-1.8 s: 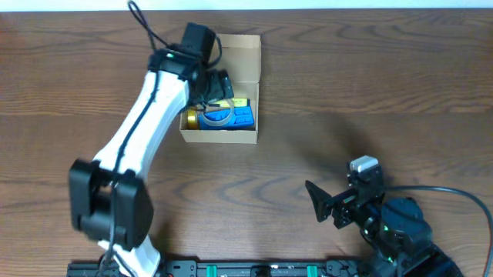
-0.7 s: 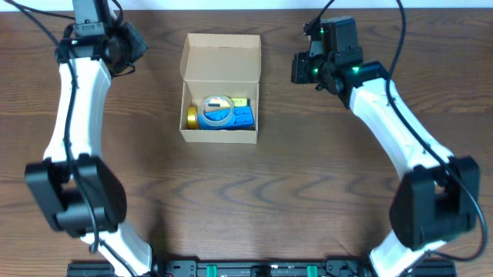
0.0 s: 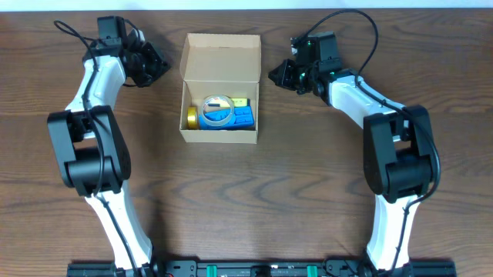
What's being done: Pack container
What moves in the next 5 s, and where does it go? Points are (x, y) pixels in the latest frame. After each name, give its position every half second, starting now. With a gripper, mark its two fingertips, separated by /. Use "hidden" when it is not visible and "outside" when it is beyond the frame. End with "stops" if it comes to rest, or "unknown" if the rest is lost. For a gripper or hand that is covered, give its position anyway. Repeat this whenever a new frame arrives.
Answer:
cardboard box with hinged lid: (221, 89) (221, 89) (222, 86) (222, 84) (219, 92) (215, 112) (215, 112) (216, 112) (218, 113) stops
robot's left gripper: (169, 66)/(169, 66) (182, 64)/(182, 64) (190, 56)/(190, 55) (192, 46)/(192, 45) (191, 54)/(191, 53) (179, 76)/(179, 76) (173, 100)/(174, 100) (148, 104)/(149, 103) (144, 105)/(145, 104) (126, 113)/(162, 98) (106, 109)/(147, 94)
robot's right gripper: (270, 74)/(270, 74) (265, 70)/(265, 70) (255, 60)/(255, 60) (252, 59)/(252, 59) (255, 53)/(255, 53) (239, 74)/(239, 74) (218, 103)/(218, 103) (215, 117)/(215, 117) (223, 124)/(223, 124) (201, 116)/(230, 97) (240, 96)/(276, 74)

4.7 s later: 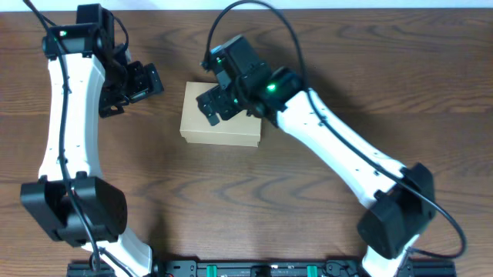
robot's left gripper: (124, 109)/(160, 94) (98, 122)/(141, 107) (117, 194)/(160, 185) (123, 214)/(165, 206) (103, 207)/(147, 194) (99, 194)/(140, 179) (122, 195)/(158, 183) (129, 194)/(166, 188) stops
robot's right gripper: (202, 106)/(235, 86) (271, 100)/(311, 75) (324, 186)/(365, 156) (328, 203)/(367, 174) (330, 216)/(368, 188) (330, 216)/(368, 188) (330, 216)/(368, 188) (330, 216)/(368, 188) (330, 216)/(368, 188) (334, 199)/(375, 175) (347, 180)/(389, 178)

